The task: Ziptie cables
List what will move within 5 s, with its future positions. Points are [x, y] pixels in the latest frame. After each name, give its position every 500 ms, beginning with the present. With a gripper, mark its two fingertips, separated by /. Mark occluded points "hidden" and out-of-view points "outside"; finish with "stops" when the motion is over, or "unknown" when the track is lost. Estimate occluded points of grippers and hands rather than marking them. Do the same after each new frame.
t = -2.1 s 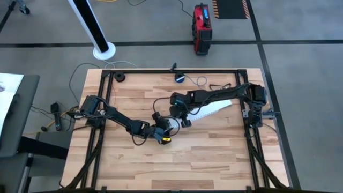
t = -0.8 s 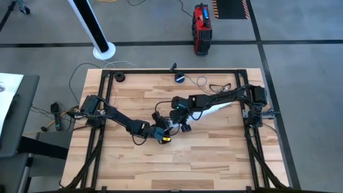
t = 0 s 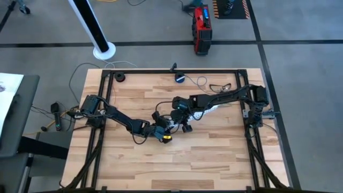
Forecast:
white slotted cable duct: [195, 112] [199, 114] [199, 115] [199, 115] [198, 115] [198, 115] [197, 116] [197, 117] stops

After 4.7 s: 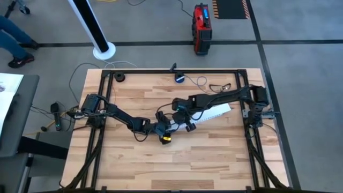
white slotted cable duct: [196, 118] [195, 119] [193, 120] [193, 121] [192, 120] [196, 127] [196, 127] [196, 125] stops
left gripper: [168, 122]/[172, 131] [168, 122]/[172, 132] [168, 122]/[172, 133] [167, 123]/[172, 134] [167, 124]/[172, 135] [167, 127]/[170, 137] [167, 127]/[169, 138] [166, 126]/[167, 138] [162, 126]/[165, 138] [160, 124]/[162, 137] [158, 125]/[161, 136]
right gripper: [176, 120]/[178, 123] [176, 119]/[178, 123] [176, 119]/[178, 123] [176, 120]/[178, 124] [175, 118]/[177, 122] [177, 115]/[180, 118] [183, 112]/[186, 117] [183, 122]/[186, 132] stops

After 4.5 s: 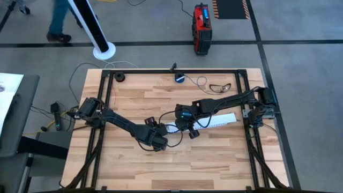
left gripper: [160, 124]/[162, 137] [158, 125]/[161, 136] [155, 125]/[160, 135] [155, 125]/[159, 135] [156, 122]/[159, 132] [158, 120]/[161, 130] [160, 120]/[162, 130] [161, 120]/[162, 130] [162, 120]/[164, 130] stops

